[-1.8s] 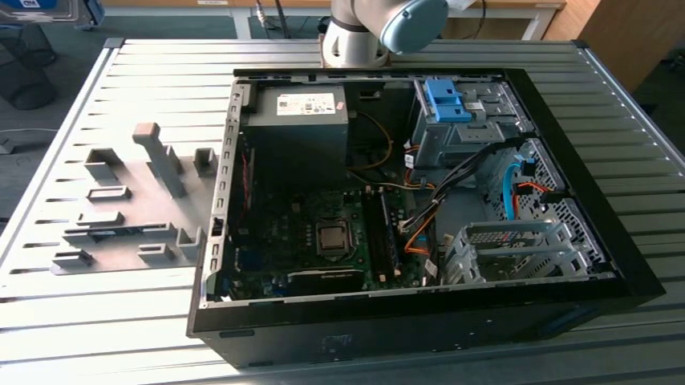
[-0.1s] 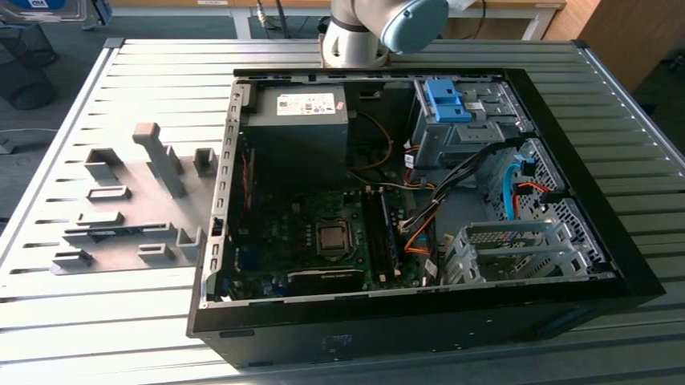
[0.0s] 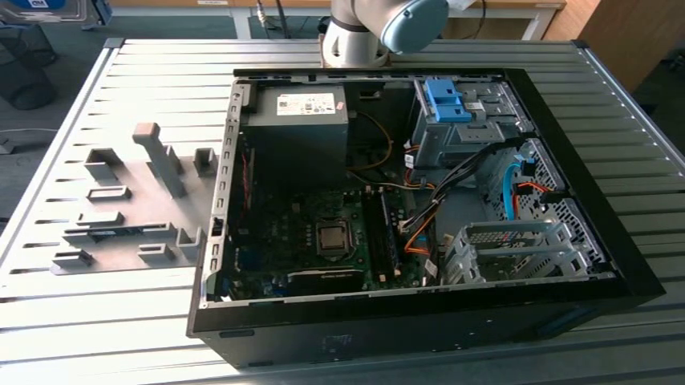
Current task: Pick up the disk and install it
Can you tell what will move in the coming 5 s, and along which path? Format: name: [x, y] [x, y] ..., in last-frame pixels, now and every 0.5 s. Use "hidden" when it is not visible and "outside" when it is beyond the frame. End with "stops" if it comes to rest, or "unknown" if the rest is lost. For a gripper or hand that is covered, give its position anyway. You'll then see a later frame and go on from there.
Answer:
hard disk in blue caddy: [52, 12] [54, 12] [56, 12] [57, 12] [59, 12] [61, 12] [62, 12] [64, 12] stops

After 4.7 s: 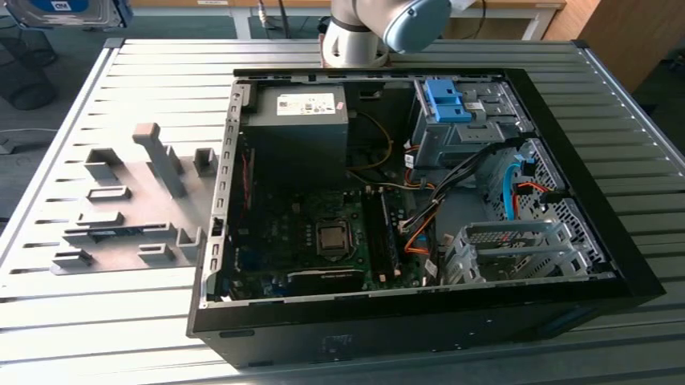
hard disk in blue caddy: [68, 14] [70, 14] [71, 15] [72, 15] [76, 15] [79, 15] [81, 15] [84, 15] [86, 15] [88, 15] [92, 15]

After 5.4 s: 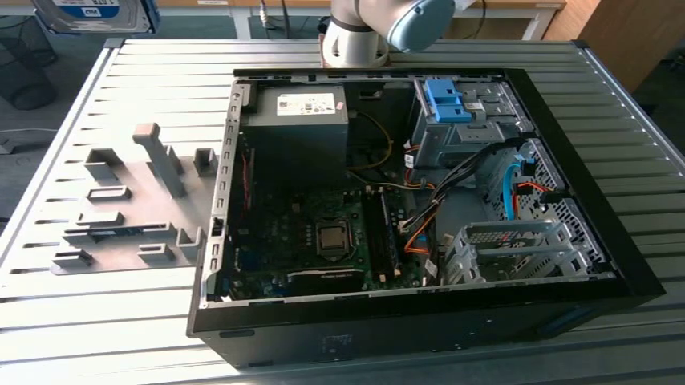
hard disk in blue caddy: [95, 15] [100, 15] [103, 15] [106, 16] [104, 18] [102, 20] [104, 21] [113, 21] [121, 21] [130, 21] [138, 21]

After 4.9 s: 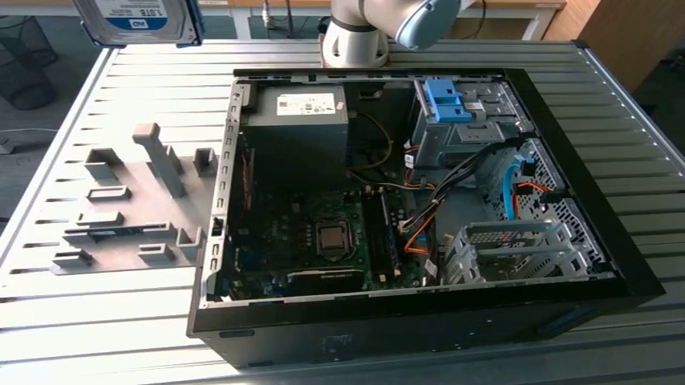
hard disk in blue caddy: [137, 21] [143, 21] [149, 21] [157, 21] [164, 21] [170, 21] stops

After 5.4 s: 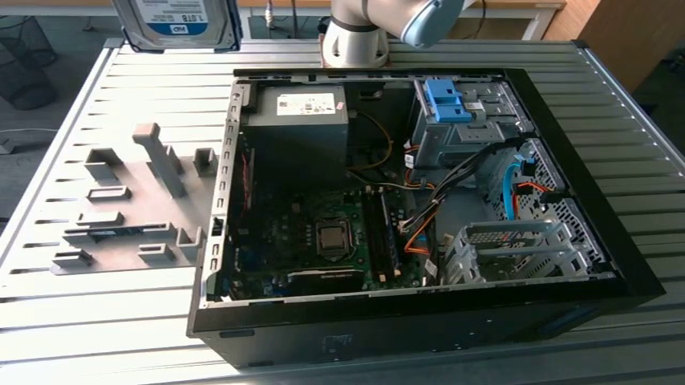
hard disk in blue caddy: [177, 25] [185, 25] [193, 25] [201, 25] [209, 25] [217, 25] [224, 25] [232, 25] [239, 25] [246, 25] [252, 25]

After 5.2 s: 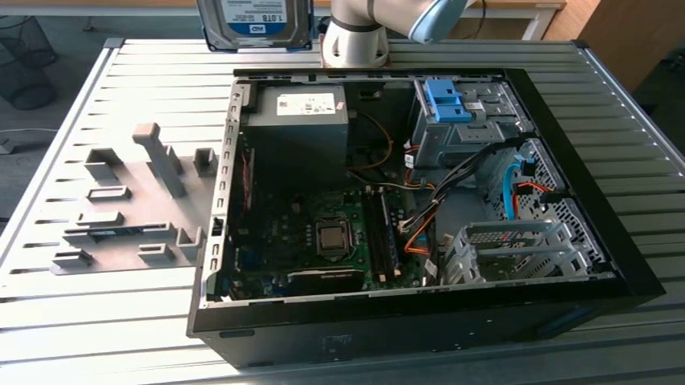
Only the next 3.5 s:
hard disk in blue caddy: [255, 25] [255, 25] [255, 25] [256, 26] [257, 26] [258, 27] [262, 28] [269, 28]

